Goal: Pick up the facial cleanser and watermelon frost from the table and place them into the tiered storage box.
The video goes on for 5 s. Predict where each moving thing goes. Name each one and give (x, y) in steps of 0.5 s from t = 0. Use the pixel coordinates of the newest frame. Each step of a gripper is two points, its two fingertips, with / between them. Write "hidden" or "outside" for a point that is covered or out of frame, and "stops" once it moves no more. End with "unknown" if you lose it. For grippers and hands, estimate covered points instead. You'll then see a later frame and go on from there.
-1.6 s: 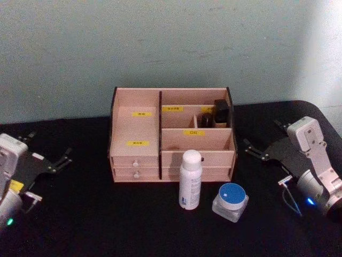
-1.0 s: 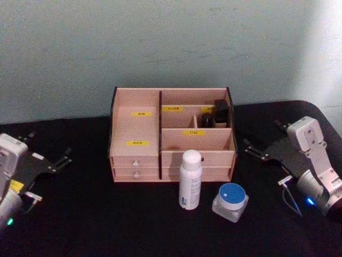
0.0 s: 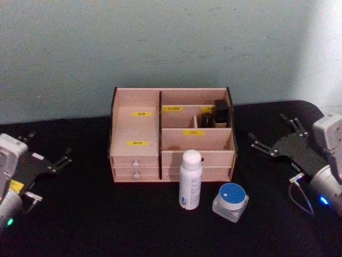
white spray bottle: (190, 180) (190, 180) (190, 180) (190, 180) (190, 180) (190, 180) (190, 180) (190, 180) (190, 180) (190, 175) (191, 167)
robot's right gripper: (252, 135)/(281, 117) (242, 150)/(266, 128) (217, 184)/(235, 155) (201, 192)/(217, 163) (189, 190)/(205, 163) (180, 188)/(197, 161) (179, 188)/(196, 162) (179, 187)/(195, 162) (182, 182)/(192, 166) (182, 182)/(192, 166) (184, 167)/(194, 151)

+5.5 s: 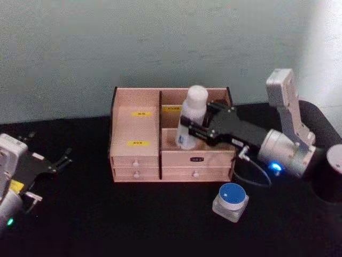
white spray bottle: (192, 118) (186, 100) (183, 95) (182, 99) (183, 107) (184, 110) stops
robot's right gripper: (184, 117)/(196, 103) (178, 99)/(191, 86) (175, 95)/(188, 83) (174, 98)/(187, 87) (175, 108)/(188, 97) (176, 111)/(189, 100) (176, 111)/(189, 100) (172, 114)/(193, 97) (173, 114)/(194, 95) (184, 108)/(207, 88) (205, 128)/(227, 104)

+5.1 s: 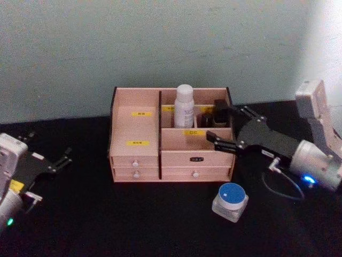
robot's right gripper: (209, 134)/(231, 110) (221, 168)/(240, 142) (224, 191)/(241, 165) (224, 200)/(242, 176) (224, 203)/(241, 179) (223, 204)/(239, 180) (222, 205)/(239, 182) (221, 205)/(238, 182) (221, 205)/(238, 182) (222, 204)/(237, 183) (223, 201)/(235, 185)

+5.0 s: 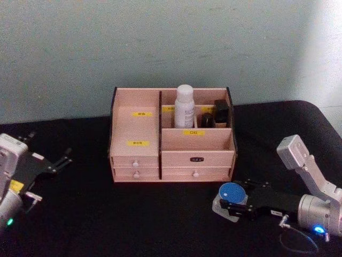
clear jar with blue lid: (230, 202) (231, 201) (226, 193) (206, 169) (184, 154) (162, 138) (148, 131) (141, 129) (139, 127) stops
robot's right gripper: (223, 201)/(235, 185) (223, 200)/(235, 183) (220, 194)/(232, 176) (200, 170)/(211, 151) (172, 149)/(183, 128) (152, 135)/(163, 115) (139, 132)/(150, 113) (133, 129)/(145, 111) (130, 126)/(142, 109) stops

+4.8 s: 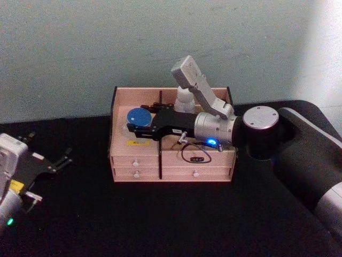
robot's right gripper: (130, 125)/(142, 109) (129, 128)/(144, 107) (129, 128)/(145, 105) (141, 132)/(157, 105) (193, 161)/(208, 131) (261, 123)/(289, 105) (260, 140)/(289, 123) (250, 148)/(277, 130) stops

